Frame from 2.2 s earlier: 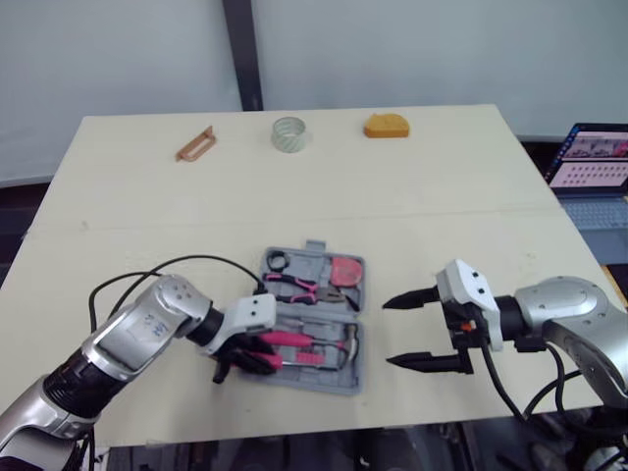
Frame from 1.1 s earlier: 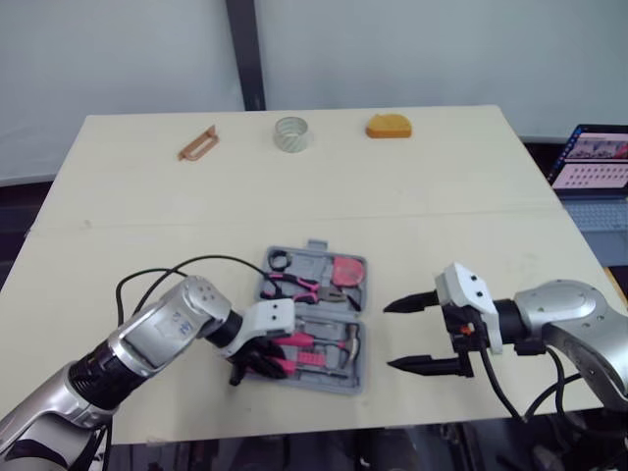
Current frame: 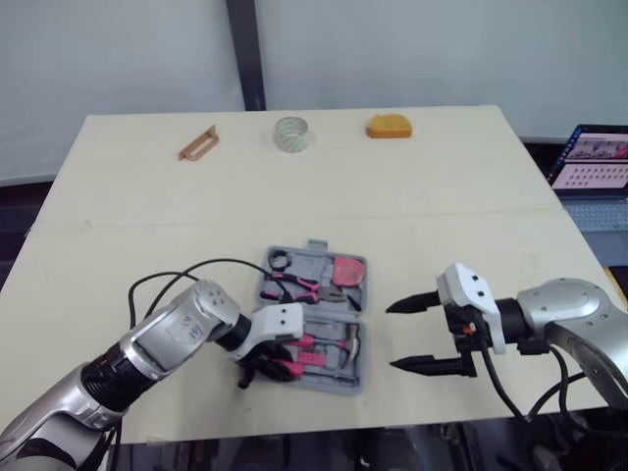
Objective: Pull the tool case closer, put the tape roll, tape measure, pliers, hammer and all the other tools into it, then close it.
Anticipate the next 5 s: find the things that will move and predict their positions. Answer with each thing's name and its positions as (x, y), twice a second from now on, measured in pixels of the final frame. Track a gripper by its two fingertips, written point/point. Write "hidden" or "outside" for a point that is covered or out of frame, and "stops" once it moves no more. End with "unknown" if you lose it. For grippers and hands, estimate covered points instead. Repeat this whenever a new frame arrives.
left gripper: (293, 360)/(295, 380) (298, 353)/(299, 390) (298, 354)/(298, 388) (293, 360)/(294, 377) (291, 364)/(292, 370) (293, 365)/(294, 371) (285, 354)/(287, 365) (264, 326)/(268, 349) (192, 301)/(211, 325) (156, 290)/(182, 314) (231, 306)/(233, 309)
right gripper: (386, 311)/(390, 364) (384, 311)/(388, 364) (384, 310)/(388, 363) (386, 308)/(390, 361) (387, 307)/(391, 360) (387, 309)/(391, 362) (393, 306)/(395, 357) (407, 298)/(404, 343) (435, 287)/(421, 319) (452, 282)/(430, 307) (390, 306)/(390, 309)

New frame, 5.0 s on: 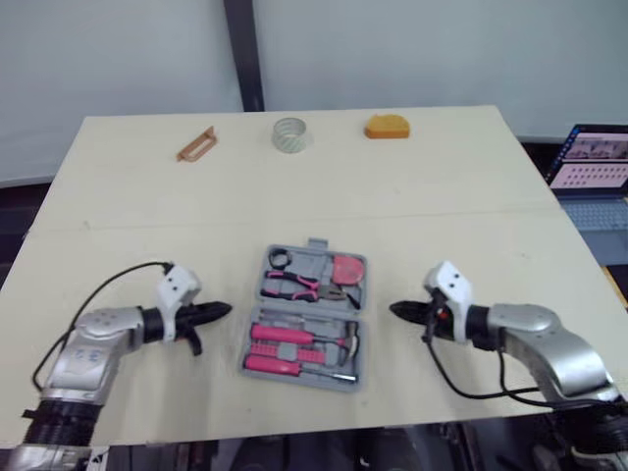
grey plastic tool case: (308, 317) (316, 319) (314, 323) (313, 330) (313, 347) (313, 353) (313, 353) (313, 353) (312, 353) stops
pink-handled screwdriver: (298, 370) (308, 372) (311, 380) (313, 391) (315, 410) (316, 418) stops
pink-handled hammer: (307, 338) (315, 339) (316, 346) (316, 354) (317, 371) (318, 378) (318, 378) (318, 378) (317, 377) stops
pink and black pliers: (304, 288) (310, 289) (307, 295) (304, 303) (303, 318) (302, 324) (302, 324) (302, 324) (301, 324) (299, 325) (295, 325)
pink tape measure: (348, 270) (354, 271) (349, 274) (344, 278) (344, 290) (343, 294) (343, 294) (343, 294) (342, 294) (340, 294) (337, 293)
black tape roll: (281, 259) (286, 260) (279, 267) (273, 276) (271, 290) (270, 295) (270, 295) (270, 295) (268, 296) (266, 296) (260, 296)
clear tester screwdriver: (298, 320) (305, 322) (304, 328) (302, 337) (302, 353) (302, 360) (302, 360) (302, 360) (301, 360) (299, 360) (296, 360)
left gripper: (231, 306)/(233, 309) (260, 309)/(260, 314) (262, 314)/(263, 318) (264, 321)/(265, 324) (263, 339)/(263, 342) (263, 346)/(263, 349) (249, 350)/(250, 353) (253, 381)/(254, 384) (262, 402)/(263, 406) stops
right gripper: (390, 306)/(390, 309) (366, 315)/(366, 318) (363, 316)/(363, 319) (360, 320)/(360, 323) (362, 334)/(362, 337) (362, 339)/(362, 342) (377, 315)/(370, 327) (365, 302)/(360, 311) (344, 301)/(344, 304) (336, 296)/(336, 299) (334, 292)/(331, 299)

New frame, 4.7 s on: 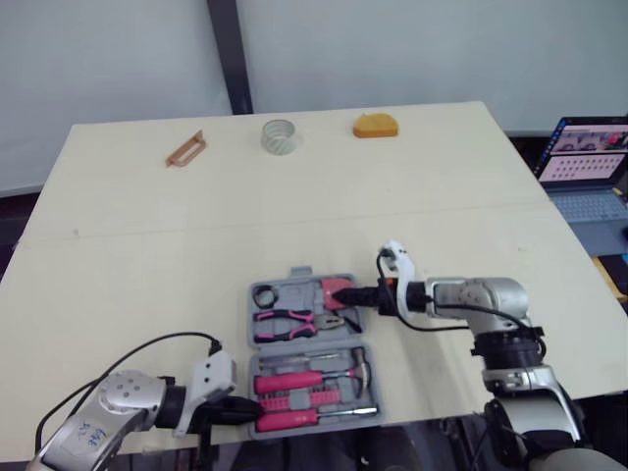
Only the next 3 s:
grey plastic tool case: (310, 353) (306, 352) (301, 351) (300, 365) (299, 379) (300, 391) (300, 392)
pink-handled screwdriver: (314, 417) (310, 418) (306, 418) (303, 420) (300, 422) hidden hidden
pink-handled hammer: (315, 377) (311, 377) (307, 378) (304, 380) (302, 382) hidden hidden
black tape roll: (265, 296) (257, 296) (248, 296) hidden hidden hidden hidden
left gripper: (263, 408)/(264, 412) (265, 403)/(266, 407) (267, 397)/(268, 401) (243, 385)/(244, 388) (219, 372)/(220, 375) (196, 333)/(197, 336) (131, 304)/(156, 322)
right gripper: (333, 293)/(333, 297) (336, 290)/(331, 300) (339, 287)/(329, 303) (337, 304)/(334, 328) (336, 320)/(340, 353) (371, 302)/(371, 333) (456, 293)/(440, 319)

